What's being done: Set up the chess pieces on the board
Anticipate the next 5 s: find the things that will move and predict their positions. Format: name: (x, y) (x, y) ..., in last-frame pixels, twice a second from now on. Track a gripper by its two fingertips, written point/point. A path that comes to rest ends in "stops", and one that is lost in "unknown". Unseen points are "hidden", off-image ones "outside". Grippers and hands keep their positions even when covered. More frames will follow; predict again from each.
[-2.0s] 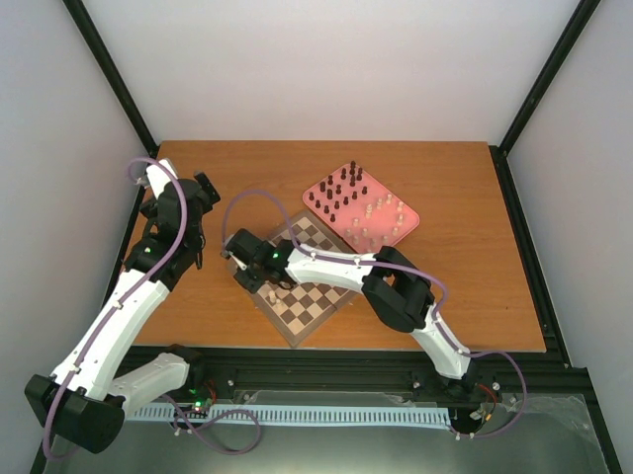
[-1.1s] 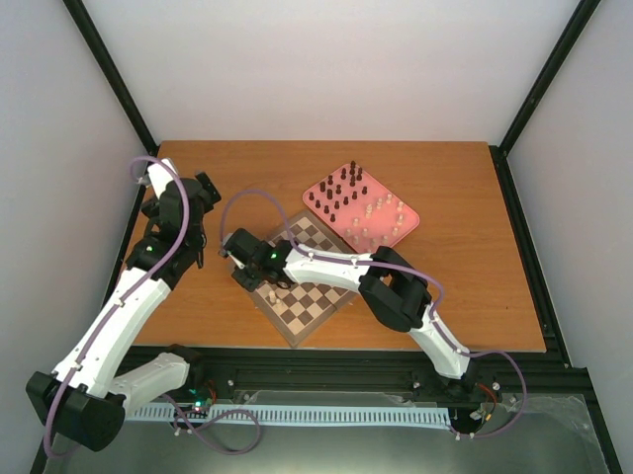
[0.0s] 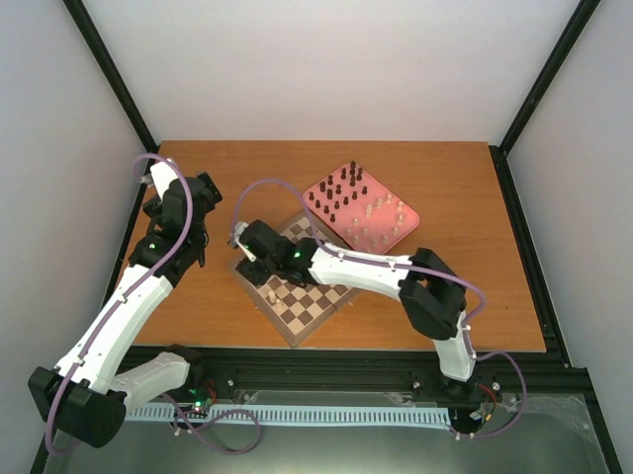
white chess piece: (400, 206) hidden hidden hidden hidden (400, 206) (400, 206) (400, 206) hidden hidden (162, 318)
robot's right gripper: (242, 266)/(259, 246) (341, 194)/(366, 187) (398, 193)/(418, 194) (397, 192)/(413, 192) (396, 197)/(409, 198) (395, 197)/(407, 197) (396, 197)/(406, 198) (398, 199)/(404, 200) (402, 201)/(406, 201) (360, 182)/(364, 181) (264, 222)/(264, 222)

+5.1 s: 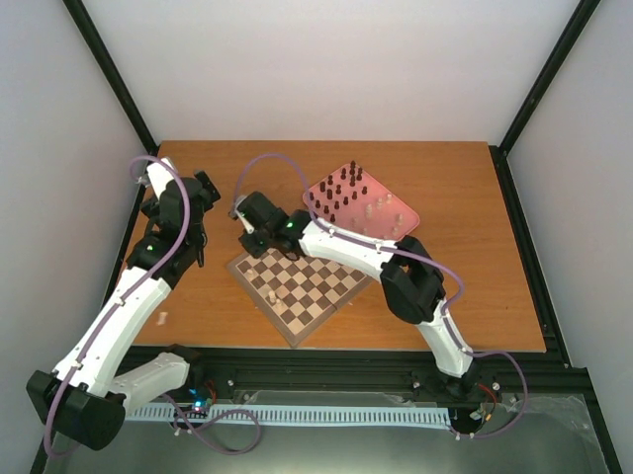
robot's left gripper: (157, 193)/(196, 172) (156, 195)/(195, 174) (160, 196)/(198, 176) (168, 198)/(206, 180) (168, 198)/(207, 181) (170, 198)/(208, 181) (172, 197)/(210, 180) (172, 197)/(210, 180) (172, 196)/(210, 179) (168, 193)/(206, 175) (163, 192)/(201, 172)
robot's right gripper: (250, 235)/(250, 234) (261, 232)/(265, 228) (302, 187)/(335, 172) (371, 166)/(399, 163) (384, 183)/(399, 183) (384, 191)/(396, 190) (385, 196)/(393, 196) (388, 196)/(392, 196) (380, 173)/(384, 173) (272, 211)/(275, 209) (239, 250)/(242, 247)

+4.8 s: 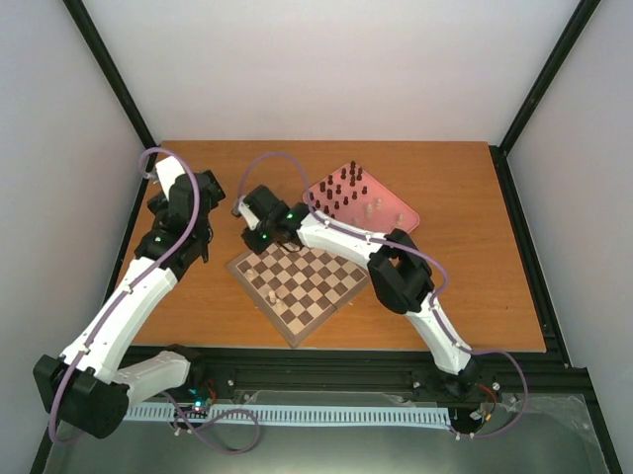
robot's right gripper: (247, 240)/(249, 237) (239, 260)/(241, 257) (239, 262)/(241, 259) (238, 262)/(240, 259) (238, 264)/(240, 261) (236, 266)/(241, 260) (231, 266)/(238, 257) (240, 251)/(248, 242) (323, 202)/(334, 198) (376, 202)/(388, 201) (377, 182)/(389, 183)

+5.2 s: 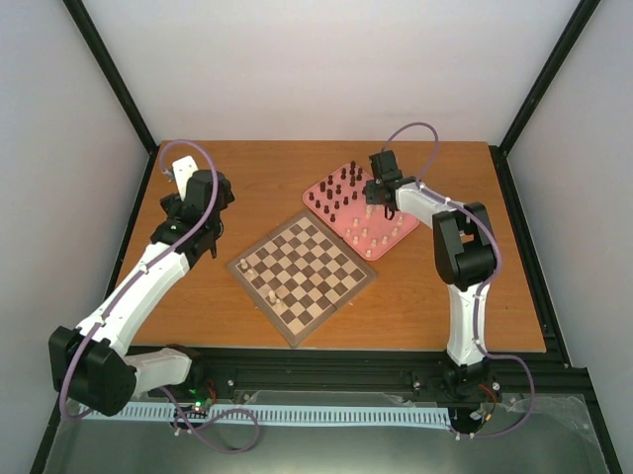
robot's right gripper: (376, 192)/(386, 192) (374, 194)/(384, 194) (375, 200)/(384, 199) (379, 198)/(382, 198) (383, 185)/(387, 185) (302, 209)/(305, 207) (261, 250)/(264, 248) (259, 267)/(262, 264) (257, 272)/(260, 269) (254, 276)/(257, 273) (252, 279)/(255, 276)

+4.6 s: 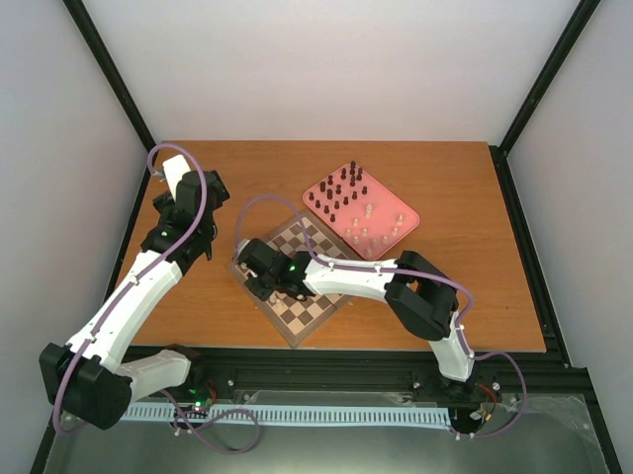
robot's right gripper: (254, 277)/(256, 274) (253, 280)/(255, 277) (253, 279)/(256, 276) (252, 278)/(254, 275) (250, 277)/(253, 274) (249, 275)/(251, 272) (249, 275)/(251, 272) (248, 279)/(254, 271) (250, 283)/(258, 274) (248, 278)/(256, 268) (246, 268)/(256, 257)

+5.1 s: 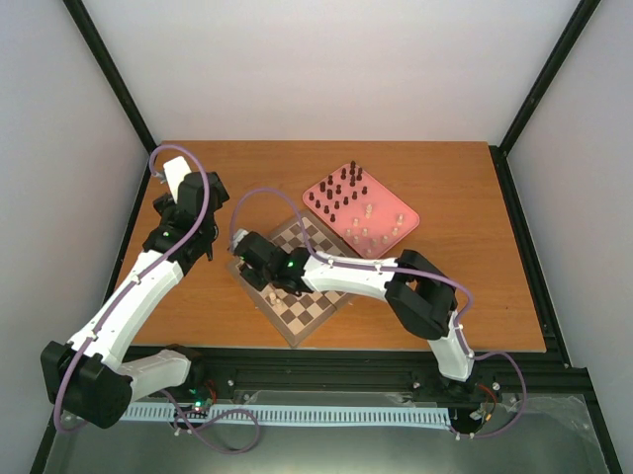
robot's right gripper: (247, 266)/(257, 255) (267, 255)/(277, 245) (329, 214)/(342, 208) (364, 206)/(376, 204) (365, 204)/(374, 203) (368, 204)/(372, 204) (350, 201)/(355, 199) (285, 244)/(289, 241) (254, 271)/(257, 267) (257, 281)/(260, 277) (257, 284)/(261, 280)

